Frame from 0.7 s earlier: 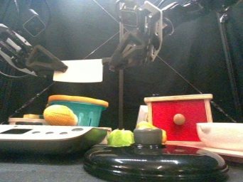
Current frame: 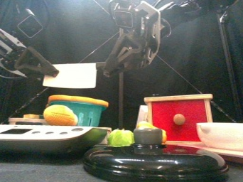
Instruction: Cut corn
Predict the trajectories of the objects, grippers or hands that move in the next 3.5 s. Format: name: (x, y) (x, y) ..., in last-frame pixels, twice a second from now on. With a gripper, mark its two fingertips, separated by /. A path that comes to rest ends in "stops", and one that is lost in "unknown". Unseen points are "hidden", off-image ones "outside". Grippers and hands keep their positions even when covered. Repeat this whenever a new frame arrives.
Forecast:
toy cleaver with white blade: (76, 75) (73, 82) (70, 89) (67, 95) (67, 98) (67, 102) (66, 104) (64, 107)
yellow toy corn: (60, 116) (60, 116) (60, 116) (61, 116) (61, 116) (62, 116) (56, 114) (51, 112)
left gripper: (58, 73)/(56, 76) (54, 80)/(52, 82) (51, 87)/(48, 88) (48, 92)/(46, 93) (48, 95)/(46, 97) (47, 100)/(45, 102) (43, 101)/(41, 103) (40, 102)/(38, 103)
right gripper: (107, 74)/(104, 71) (104, 82)/(102, 78) (101, 89)/(99, 85) (99, 95)/(97, 91) (99, 98)/(97, 94) (100, 101)/(97, 97) (99, 104)/(97, 100) (98, 106)/(96, 102)

